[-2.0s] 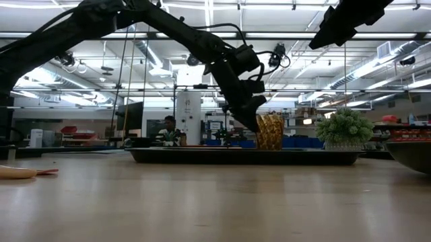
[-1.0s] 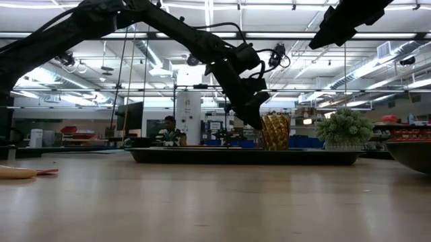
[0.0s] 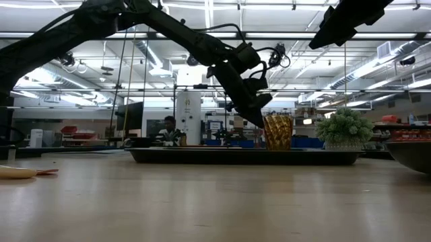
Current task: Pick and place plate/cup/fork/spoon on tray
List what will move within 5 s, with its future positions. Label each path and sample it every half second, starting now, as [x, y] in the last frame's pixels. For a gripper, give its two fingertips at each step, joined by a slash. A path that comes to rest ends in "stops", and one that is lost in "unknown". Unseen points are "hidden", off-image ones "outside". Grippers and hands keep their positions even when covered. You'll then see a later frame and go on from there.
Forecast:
robot's left gripper: [263, 127]/[264, 127] [266, 126]/[266, 126] [268, 124]/[269, 124] [269, 122]/[270, 122] [269, 119]/[269, 119] [275, 109]/[276, 109] [296, 108]/[304, 101] [323, 114]/[342, 103] [381, 124]/[411, 104] [395, 156]/[429, 138] [407, 149]/outside
robot's right gripper: [318, 40]/[313, 46] [318, 40]/[313, 46] [318, 40]/[313, 46] [318, 40]/[313, 46] [318, 40]/[313, 46] [340, 4]/[330, 14] outside outside stops

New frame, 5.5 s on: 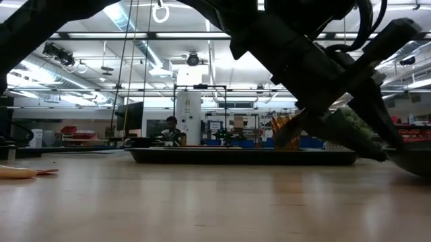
dark green plate: [426, 159] [428, 161] [426, 160] [419, 157] [406, 153] [390, 148] [373, 141] [340, 142] [298, 141] [273, 141] [277, 146]
robot's left gripper: [386, 157]/[406, 147] [385, 158]/[397, 152] [387, 156]/[390, 155] [384, 148]/[385, 147] [350, 124]/[351, 124] [327, 117]/[327, 117] [308, 93]/[308, 93] [277, 108]/[277, 108] [251, 118]/[251, 118] [234, 133]/[234, 133] [238, 134]/[239, 134]

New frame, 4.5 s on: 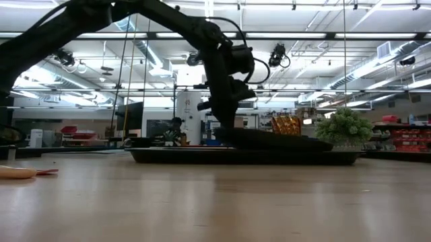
robot's left gripper: [234, 133]/[234, 133] [238, 134]/[239, 134] [201, 109]/[202, 109] [232, 86]/[232, 86] [164, 104]/[164, 105] [45, 105]/[46, 105] outside outside/[11, 156] outside outside outside

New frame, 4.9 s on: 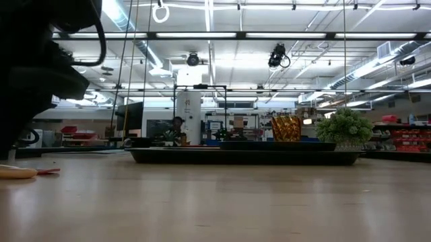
red fork with wooden handle: [26, 173] [26, 173] [26, 173] [26, 173] [26, 173] [26, 173] [33, 170] [61, 155] [108, 126] [159, 124] [183, 136]
robot's left gripper: outside outside outside [4, 155]/outside [4, 157]/outside outside outside [46, 156]/[43, 157] [109, 132]/[106, 132] [164, 120]/[162, 120] [188, 129]/[186, 130]

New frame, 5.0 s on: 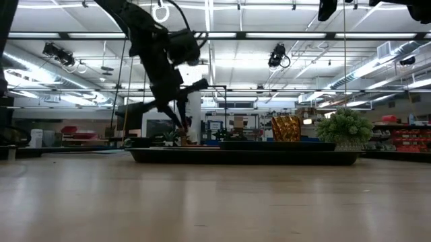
red fork with wooden handle: [183, 136] [187, 150] hidden hidden hidden hidden hidden hidden hidden hidden hidden
robot's left gripper: [188, 129]/[186, 130] [190, 152]/[189, 152] [192, 154]/[190, 155] [197, 155]/[188, 158] [200, 137]/[188, 142] [222, 72]/[220, 66] [174, 100]/[180, 90] [128, 96]/[145, 86] [45, 135]/[77, 127] outside outside

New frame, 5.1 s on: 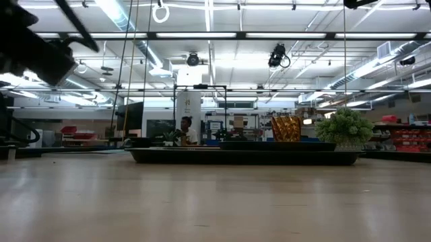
metal spoon with wooden handle: hidden hidden [1, 177] [12, 169] [21, 162] [24, 163] [26, 163] [26, 163] [26, 163] [30, 163] [39, 163]
robot's left gripper: outside outside outside outside [28, 171]/[12, 172] [38, 172]/outside [8, 159]/outside outside outside/[31, 143] outside/[18, 179] outside/[3, 186]

